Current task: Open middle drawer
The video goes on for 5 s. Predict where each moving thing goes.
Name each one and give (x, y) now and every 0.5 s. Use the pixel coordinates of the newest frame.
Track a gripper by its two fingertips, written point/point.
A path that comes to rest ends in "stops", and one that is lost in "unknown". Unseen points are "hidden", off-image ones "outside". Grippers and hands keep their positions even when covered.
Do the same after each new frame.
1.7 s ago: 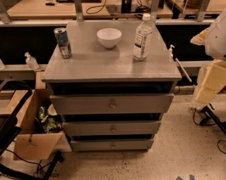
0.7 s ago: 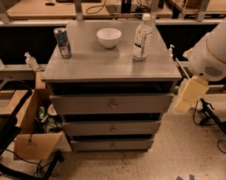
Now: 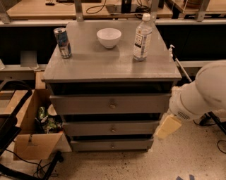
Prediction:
robot gripper: (172, 89)/(157, 137) (171, 90)/(157, 139) (171, 91)/(157, 140) (173, 93)/(167, 141) (171, 94)/(173, 140) (168, 97)/(170, 143) (159, 106)/(161, 150) (150, 115)/(153, 156) (145, 118)/(148, 156) (140, 117)/(143, 152) (138, 117)/(141, 145)

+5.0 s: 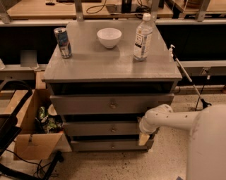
grey wooden drawer with round knob: (112, 115) (112, 116) (112, 117) (112, 120) (112, 123) (112, 124) (112, 124) (113, 127) (113, 130) (113, 135) (113, 139)
robot gripper: (138, 117)/(141, 145) (138, 119)/(139, 137) (138, 121)/(139, 134) (139, 125)/(139, 136) (139, 128)/(140, 139) (140, 129)/(141, 140) (140, 129)/(141, 141) (140, 134)/(141, 146) (141, 137)/(142, 149) (142, 143)/(143, 155) (143, 147)/(144, 160)

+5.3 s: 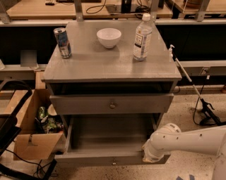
grey wooden drawer with round knob: (113, 139) (113, 139) (113, 139) (113, 139) (113, 140) (113, 142) stops
robot gripper: (143, 147)/(144, 161) (143, 147)/(144, 165) (143, 147)/(146, 171) (144, 146)/(148, 178) (148, 151)/(150, 179) (150, 154)/(151, 174) (150, 154)/(151, 174) stops

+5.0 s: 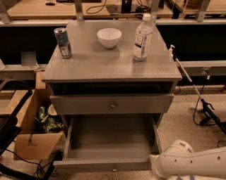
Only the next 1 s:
robot gripper: (150, 155)/(151, 174) (150, 155)/(152, 176) (150, 155)/(154, 179)

